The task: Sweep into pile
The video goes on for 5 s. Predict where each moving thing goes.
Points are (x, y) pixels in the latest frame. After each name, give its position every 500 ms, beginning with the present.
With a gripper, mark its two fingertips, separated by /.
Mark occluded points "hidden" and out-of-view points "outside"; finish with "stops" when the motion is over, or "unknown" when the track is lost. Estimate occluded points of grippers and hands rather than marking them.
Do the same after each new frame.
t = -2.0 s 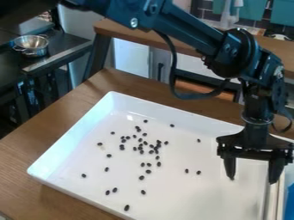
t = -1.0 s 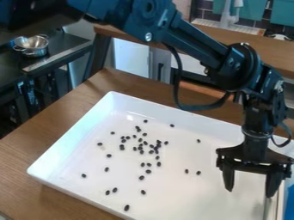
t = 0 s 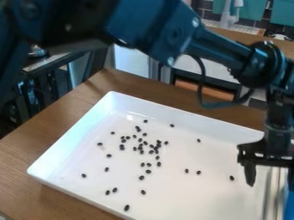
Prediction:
silver metal bar: (273, 198) (273, 198) (266, 197) (252, 191) (218, 177) (175, 168) (130, 161) (97, 151) (102, 142) (146, 153) (158, 183)
black beans: (142, 154) (142, 154) (142, 154) (142, 154) (141, 154) (135, 153) (119, 151) (97, 148) (93, 148) stops
robot gripper: (251, 186)/(292, 192) (255, 192)/(289, 196) (254, 195)/(279, 198) (244, 192)/(264, 194) (211, 177)/(229, 179) (168, 166)/(184, 168) (122, 158)/(138, 159) (89, 148)/(105, 148) (90, 139)/(107, 136) (135, 151)/(153, 148) (149, 179)/(167, 178)

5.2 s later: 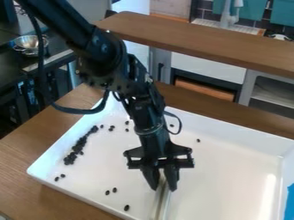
silver metal bar: (163, 195) (148, 191) (126, 183) (90, 168) (109, 157) (145, 147) (167, 149) (185, 155) (197, 160) (194, 157) (175, 149)
black beans: (93, 148) (92, 148) (91, 148) (87, 148) (85, 150) (85, 153) (85, 153) (85, 153) (85, 153) (85, 152) (86, 149)
white tray: (172, 167) (172, 168) (172, 168) (171, 168) (170, 171) (169, 173) (169, 174) (169, 174) (169, 174) (169, 172) (170, 169)
robot gripper: (154, 190)/(173, 191) (138, 187)/(156, 189) (117, 179)/(134, 183) (79, 164)/(95, 169) (99, 152)/(115, 156) (135, 142)/(152, 144) (158, 145)/(175, 147) (177, 151)/(194, 154) (189, 156)/(205, 158) (185, 153)/(202, 156) (165, 145)/(181, 147)

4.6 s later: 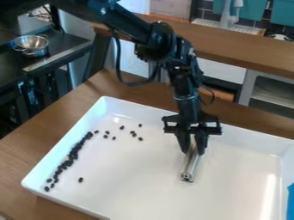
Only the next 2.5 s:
silver metal bar: (193, 156) (165, 146) (120, 134) (114, 135) (140, 132) (160, 129)
black beans: (85, 152) (86, 149) (82, 147) (79, 147) stops
robot gripper: (185, 153)/(201, 155) (156, 143)/(172, 144) (112, 132)/(126, 131) (107, 137)/(122, 133) (133, 132)/(148, 130) (153, 127)/(170, 127)

